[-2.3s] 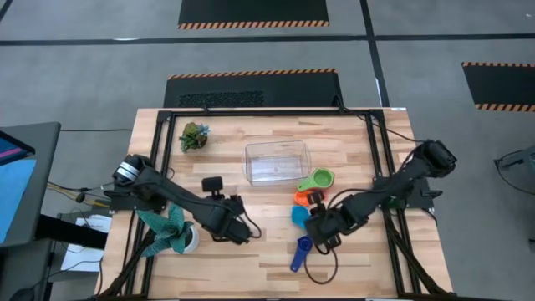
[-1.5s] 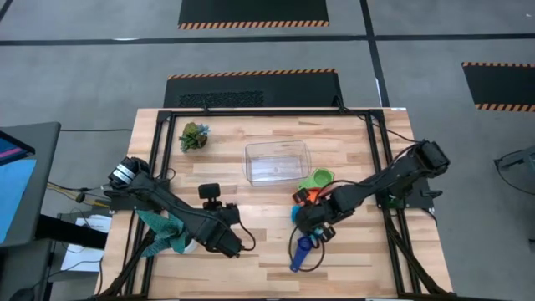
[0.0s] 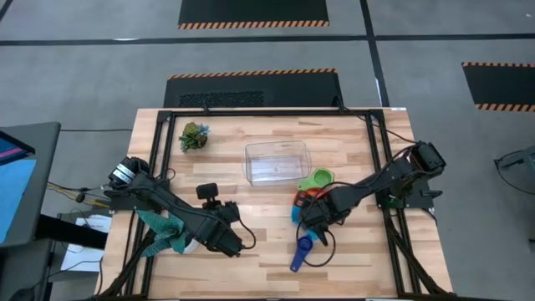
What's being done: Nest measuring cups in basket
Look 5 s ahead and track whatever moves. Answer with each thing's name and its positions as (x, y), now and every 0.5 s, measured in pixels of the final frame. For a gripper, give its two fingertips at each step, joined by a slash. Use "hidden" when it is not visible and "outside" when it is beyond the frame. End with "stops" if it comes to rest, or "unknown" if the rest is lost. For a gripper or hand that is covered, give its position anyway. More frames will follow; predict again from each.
light blue measuring cup: (304, 221) (305, 221) (305, 221) (306, 222) (306, 222) (299, 221) (296, 217) (312, 198) (324, 184) (319, 179) (319, 178)
robot's right gripper: (319, 210)/(306, 205) (314, 215)/(300, 213) (311, 215)/(298, 214) (314, 215)/(301, 215) (313, 215)/(302, 215) (308, 220)/(307, 220) (300, 218)/(300, 218) (328, 205)/(328, 205) (325, 188)/(325, 188) stops

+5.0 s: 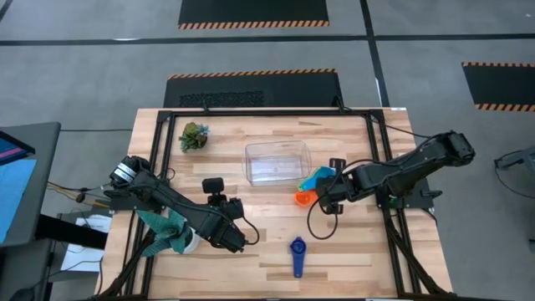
robot's right gripper: (324, 185)/(324, 184) (323, 185)/(323, 184) (323, 186)/(324, 182) (320, 191)/(321, 187) (314, 205)/(314, 203) (309, 198)/(309, 197) (305, 196)/(305, 195) (306, 207)/(306, 207) (302, 202)/(302, 202) (303, 199)/(303, 199) (295, 219)/(295, 218)

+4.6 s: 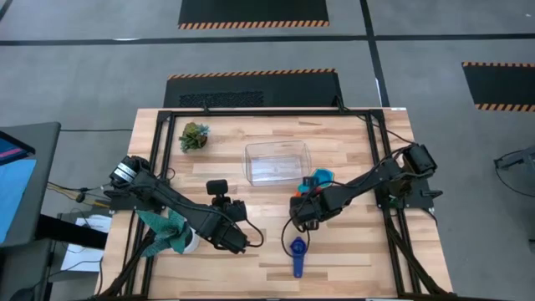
orange measuring cup: (307, 197) (302, 207) (296, 214) (286, 212) (277, 211) (272, 210) (271, 211) (273, 212) (282, 209) (297, 190) (311, 179)
robot's left gripper: (229, 201)/(229, 201) (229, 201)/(229, 201) (230, 202)/(230, 202) (230, 202)/(230, 202) (231, 202)/(231, 202) (260, 213)/(260, 214) (278, 205)/(278, 214) (278, 213)/(278, 226) (282, 222)/(282, 224) (315, 188)/(315, 189) (328, 175)/(328, 175)
robot's right gripper: (302, 201)/(302, 201) (291, 225)/(291, 225) (299, 224)/(299, 224) (305, 219)/(305, 219) (298, 221)/(298, 220) (309, 205)/(309, 205) (334, 187)/(334, 186) (342, 184)/(342, 183) (342, 186)/(342, 186) (344, 194)/(344, 193) (347, 194)/(347, 193)

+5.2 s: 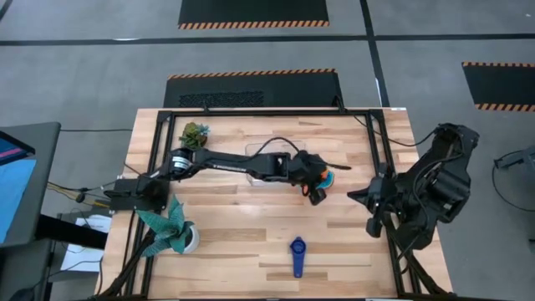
robot's left gripper: (326, 180)/(326, 180) (333, 187)/(333, 187) (330, 184)/(330, 184) (330, 180)/(331, 185) (323, 197)/(325, 202) (315, 193)/(316, 197) (305, 190)/(306, 194) (302, 228)/(302, 232) (280, 237)/(280, 242) (274, 261)/(274, 262) (291, 250)/(291, 250)
robot's right gripper: (346, 194)/(347, 193) (346, 195)/(346, 194) (346, 195)/(347, 194) (346, 195)/(347, 194) (347, 197)/(347, 195) (347, 198)/(348, 196) (350, 202)/(350, 201) (351, 202)/(351, 200) (353, 211)/(353, 210) (349, 229)/(350, 228) (350, 234)/(351, 233)

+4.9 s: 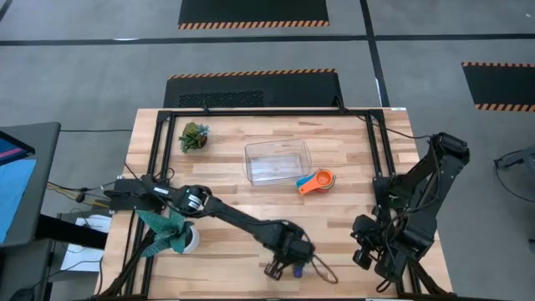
dark blue measuring cup: (298, 255) (300, 251) (301, 250) (301, 250) (301, 250) (301, 250) (301, 250) (301, 250) (301, 250) (300, 249) (303, 236)
robot's left gripper: (288, 259)/(288, 259) (299, 217)/(299, 217) (259, 224)/(259, 224) (231, 214)/(231, 214) (217, 213)/(217, 213) (219, 211)/(219, 211) (221, 208)/(221, 208) stops
robot's right gripper: (350, 234)/(351, 233) (353, 233)/(353, 232) (344, 245)/(344, 244) (324, 244)/(323, 242) (315, 254)/(313, 251) (311, 254)/(309, 250) (314, 261)/(305, 251) (314, 263)/(305, 253) (313, 254)/(306, 243) (312, 255)/(305, 246) (306, 242)/(305, 241)

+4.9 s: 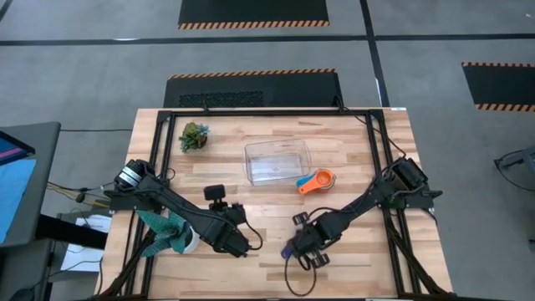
dark blue measuring cup: (298, 245) (321, 202) (321, 187) (319, 181) stops
robot's left gripper: (223, 206)/(223, 206) (226, 208)/(226, 208) (228, 205)/(228, 205) (228, 205)/(228, 205) (227, 205)/(227, 206) (227, 206)/(227, 206) (227, 206)/(227, 206) (226, 206)/(226, 206) (223, 201)/(223, 201) (208, 181)/(208, 181) (211, 177)/(211, 177)
robot's right gripper: (305, 246)/(304, 243) (326, 210)/(326, 209) (327, 188)/(327, 187) (326, 185)/(326, 185) (326, 187)/(326, 183) (326, 183)/(325, 179) (324, 186)/(323, 182) (323, 182)/(323, 177) (328, 201)/(330, 198) (313, 215)/(315, 213) (303, 203)/(306, 202)

